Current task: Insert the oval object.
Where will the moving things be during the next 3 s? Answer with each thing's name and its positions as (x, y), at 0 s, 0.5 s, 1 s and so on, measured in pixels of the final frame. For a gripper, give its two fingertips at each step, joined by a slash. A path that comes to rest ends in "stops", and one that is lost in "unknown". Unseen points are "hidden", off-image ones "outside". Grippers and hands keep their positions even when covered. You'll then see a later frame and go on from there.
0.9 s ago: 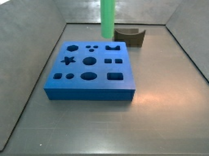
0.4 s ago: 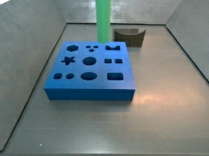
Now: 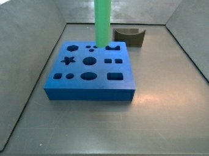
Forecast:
green oval peg: (103, 20) (97, 25) (95, 30) (94, 41) (93, 48) (90, 50) (88, 51)
gripper: outside outside (97, 8)/(89, 2) (93, 25)/(91, 17) (89, 39)/(91, 31) (82, 40)/(85, 31) (83, 49)/(86, 40)

